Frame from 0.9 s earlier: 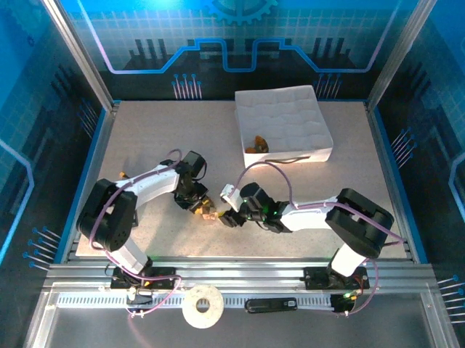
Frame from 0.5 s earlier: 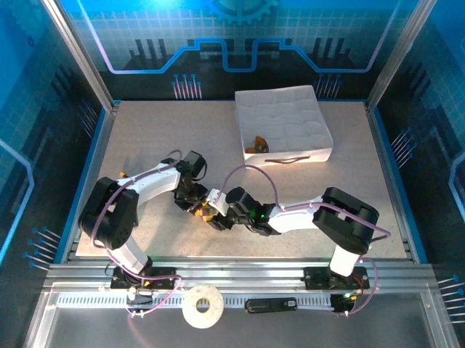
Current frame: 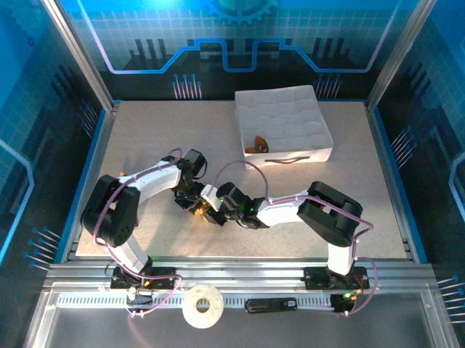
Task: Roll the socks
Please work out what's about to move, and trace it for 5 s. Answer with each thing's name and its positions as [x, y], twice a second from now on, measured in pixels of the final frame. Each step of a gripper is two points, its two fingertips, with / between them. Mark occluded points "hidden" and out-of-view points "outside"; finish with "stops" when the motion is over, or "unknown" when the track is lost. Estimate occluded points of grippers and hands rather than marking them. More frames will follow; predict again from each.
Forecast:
rolled beige patterned socks: [206, 212] [206, 208] [206, 208] [206, 208] [206, 208] [225, 186] [245, 162] [269, 137] [277, 139] [275, 147] [274, 150]
robot's left gripper: [198, 211]/[203, 206] [189, 216]/[205, 197] [193, 210]/[207, 188] [196, 213]/[212, 195] [202, 207]/[203, 205] [210, 192]/[213, 187] [226, 168]/[228, 162] [264, 132]/[267, 128] [275, 140]/[278, 136] [272, 144]/[276, 141] [272, 147]/[277, 146]
robot's right gripper: [206, 212]/[209, 207] [208, 206]/[210, 204] [208, 206]/[210, 204] [208, 206]/[210, 204] [208, 207]/[209, 205] [237, 177]/[251, 172] [250, 183]/[264, 183] [293, 163]/[311, 167] [320, 156]/[342, 159] [320, 159]/[342, 161] [317, 160]/[339, 162]

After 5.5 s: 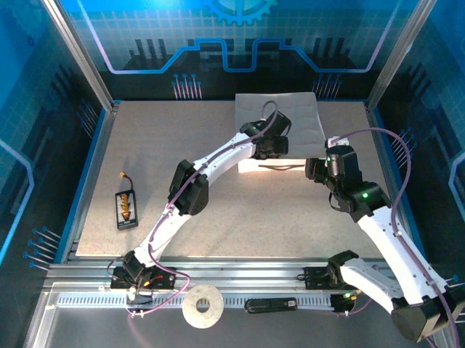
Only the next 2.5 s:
robot's left gripper: [267, 148]/[281, 148] [265, 137]/[280, 136] [248, 147]/[272, 144] [150, 160]/[179, 151] [129, 190]/[156, 183] [136, 171]/[160, 164]
robot's right gripper: [313, 161]/[335, 162] [312, 162]/[333, 163] [304, 163]/[332, 163] [323, 177]/[354, 179] [305, 190]/[331, 185] [301, 167]/[326, 164]

